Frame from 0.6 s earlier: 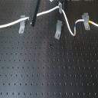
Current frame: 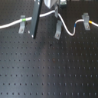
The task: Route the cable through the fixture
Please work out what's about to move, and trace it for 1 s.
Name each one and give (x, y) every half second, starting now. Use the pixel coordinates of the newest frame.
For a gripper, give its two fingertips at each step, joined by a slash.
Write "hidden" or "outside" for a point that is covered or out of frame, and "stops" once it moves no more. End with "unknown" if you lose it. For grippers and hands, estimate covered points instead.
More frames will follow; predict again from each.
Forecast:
white cable: (54, 11) (52, 13) (51, 15)
robot gripper: (56, 17)/(58, 14) (55, 18)/(56, 15) (53, 21)/(54, 17)

